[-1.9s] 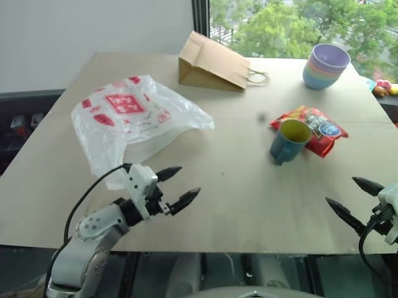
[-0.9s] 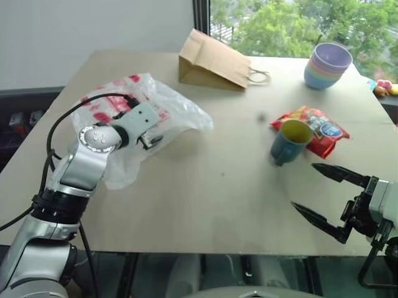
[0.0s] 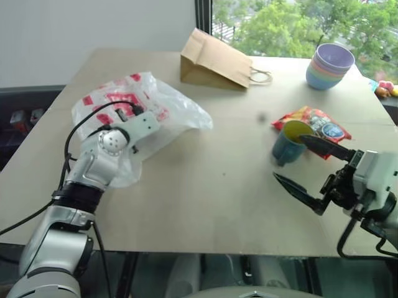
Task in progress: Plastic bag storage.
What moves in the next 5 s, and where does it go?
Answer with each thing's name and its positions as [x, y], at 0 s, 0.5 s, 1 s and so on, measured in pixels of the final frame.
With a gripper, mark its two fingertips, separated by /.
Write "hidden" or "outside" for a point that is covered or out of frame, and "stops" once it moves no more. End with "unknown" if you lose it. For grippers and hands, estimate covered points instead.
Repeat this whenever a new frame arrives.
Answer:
white plastic bag with red print: [134, 121] [149, 115] [157, 115] [169, 116] [182, 123] [191, 126] [199, 124] [203, 122] [201, 118] [195, 115] [185, 116]
blue mug with yellow inside: [290, 142] [290, 142] [292, 138] [258, 144] [213, 129] [193, 111] [191, 107] [192, 107] [192, 105] [193, 102] hidden
red snack packet: [310, 129] [310, 129] [313, 129] [312, 129] [306, 126] [305, 125] [308, 126] [306, 122] [302, 115] [264, 121] [198, 128]
left gripper: [141, 119]/[147, 125] [152, 81]/[155, 84] [157, 84]/[161, 87] [166, 78]/[170, 81] [186, 86]/[189, 89] [194, 96]/[197, 99] [196, 95]/[199, 98] [201, 93]/[203, 96] [197, 90]/[199, 92] [195, 84]/[198, 86] [205, 83]/[207, 85]
right gripper: [272, 172]/[298, 137] [275, 164]/[296, 155] [283, 153]/[294, 148] [261, 159]/[267, 153] [217, 141]/[221, 135] [194, 128]/[203, 117] [247, 138]/[263, 113] [298, 134]/[307, 114] [309, 125]/[312, 116] [275, 131]/[278, 125] [201, 132]/[203, 126]

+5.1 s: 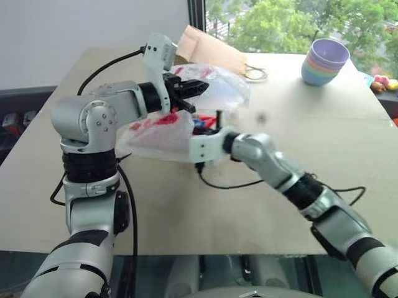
white plastic bag with red print: [183, 117] [178, 125] [181, 126] [185, 127] [202, 124] [211, 124] [219, 123] [226, 92] [246, 74] [268, 84] [265, 84]
blue mug with yellow inside: hidden hidden hidden hidden hidden hidden [233, 114] [224, 95] [246, 82] [275, 84] [275, 87]
red snack packet: [185, 129] [157, 138] [164, 137] [172, 137] [200, 135] [213, 134] [226, 134] [221, 110] [237, 91] [263, 106] [260, 106]
left gripper: [206, 83]/[209, 85] [198, 97]/[201, 99] [201, 101]/[206, 107] [203, 104]/[212, 115] [208, 114]/[220, 137] [218, 134]/[226, 148] [229, 154]/[233, 158] [172, 71]/[176, 72] [157, 38]/[161, 39] [221, 96]/[223, 98] [222, 95]/[225, 98]
right gripper: [186, 132]/[188, 127] [160, 138]/[167, 118] [194, 123]/[199, 109] [228, 107]/[232, 100] [270, 92]/[274, 90] [281, 100]/[285, 98] [292, 108]/[296, 106] [293, 52]/[297, 50] [306, 5]/[309, 4] [311, 14]/[314, 10] [307, 16]/[310, 11]

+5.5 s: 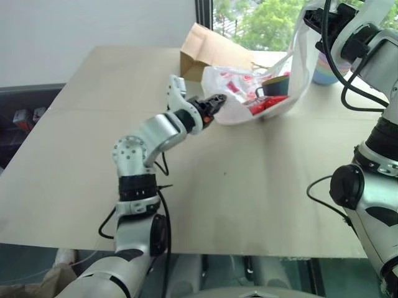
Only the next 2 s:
white plastic bag with red print: [262, 84] [246, 55] [243, 53] [236, 127] [234, 132]
blue mug with yellow inside: [275, 89] [257, 88] [250, 87] [239, 123] [238, 124]
red snack packet: [258, 106] [238, 69] [233, 70] [216, 129] [216, 128]
left gripper: [223, 95]/[226, 97] [183, 27]/[186, 28] [167, 17]/[170, 19] [192, 144]/[194, 147] [152, 168]/[167, 181]
right gripper: [303, 18]/[306, 13] outside [328, 3]/[331, 0] [298, 163]/[313, 155] [313, 210]/[333, 191]

